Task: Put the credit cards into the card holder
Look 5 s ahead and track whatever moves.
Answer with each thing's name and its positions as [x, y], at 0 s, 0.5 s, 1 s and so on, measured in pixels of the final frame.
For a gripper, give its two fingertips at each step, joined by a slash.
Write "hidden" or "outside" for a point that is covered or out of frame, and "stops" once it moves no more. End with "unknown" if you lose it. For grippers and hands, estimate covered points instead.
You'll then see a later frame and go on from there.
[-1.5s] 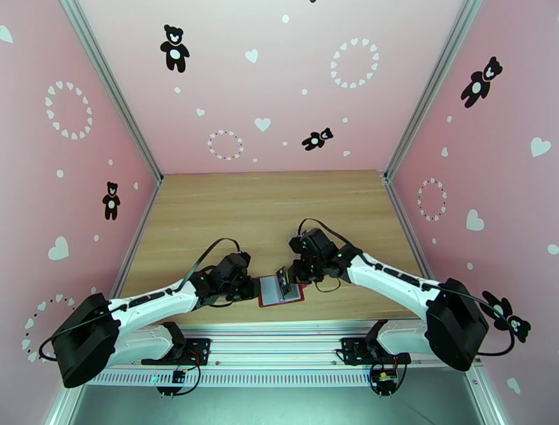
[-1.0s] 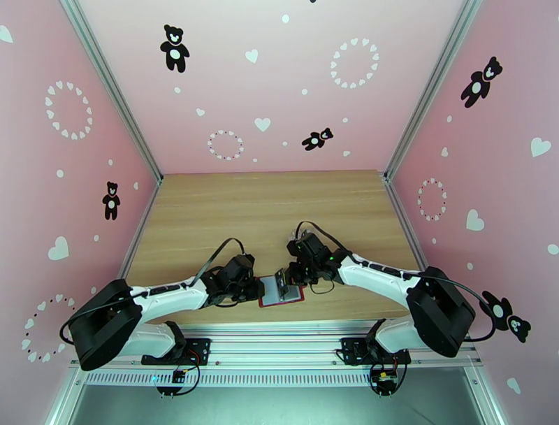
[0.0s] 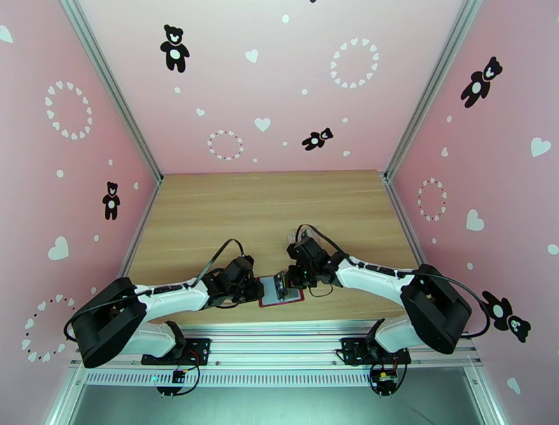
right gripper: [285, 284]/[285, 280] [284, 285]/[284, 281] [283, 286]/[283, 281] [281, 286]/[281, 282] [279, 288]/[279, 284] [276, 290]/[276, 285] [276, 291]/[276, 286] [276, 291]/[276, 286] [273, 290]/[273, 285] [287, 287]/[286, 282] [300, 288]/[297, 283]

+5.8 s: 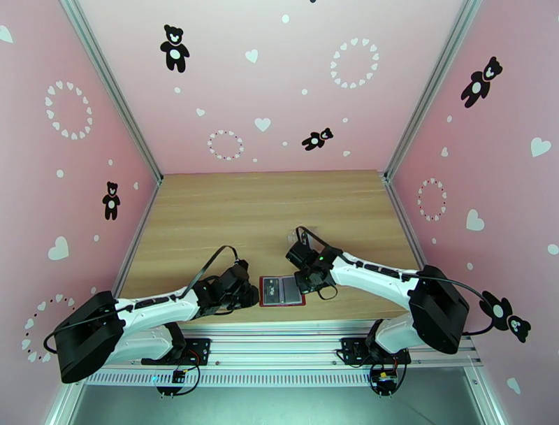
left gripper: [259, 298]/[259, 294] [264, 296]/[264, 292] [269, 295]/[269, 289] [277, 292]/[277, 286] [286, 288]/[286, 283] [295, 286]/[295, 281] [298, 284]/[298, 279] [290, 285]/[290, 280] stops
right gripper: [300, 291]/[298, 286] [300, 291]/[298, 286] [300, 291]/[298, 286] [301, 288]/[300, 283] [303, 286]/[302, 280] [305, 284]/[305, 278] [307, 284]/[307, 279] [306, 284]/[306, 278] [304, 283]/[304, 278] [298, 284]/[298, 279] [294, 285]/[294, 280]

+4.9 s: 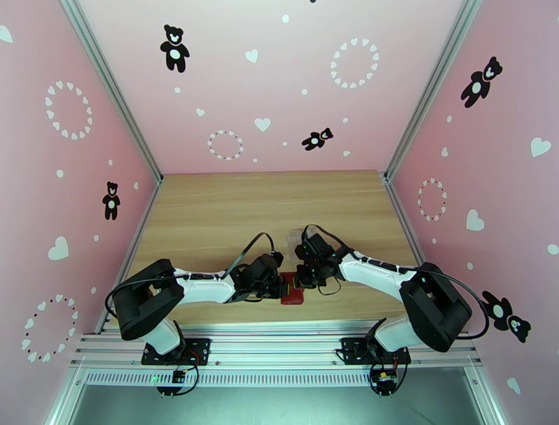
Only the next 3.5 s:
left gripper: [289, 289]/[289, 284] [289, 289]/[289, 284] [289, 289]/[289, 284] [289, 289]/[289, 284] [261, 264]/[259, 255] [202, 236]/[164, 247] [203, 233]/[166, 241] [205, 230]/[168, 234]
right gripper: [294, 285]/[294, 280] [293, 285]/[293, 280] [291, 284]/[291, 279] [290, 284]/[290, 279] [293, 255]/[293, 248] [349, 246]/[386, 253] [345, 241]/[382, 245] [341, 236]/[377, 237]

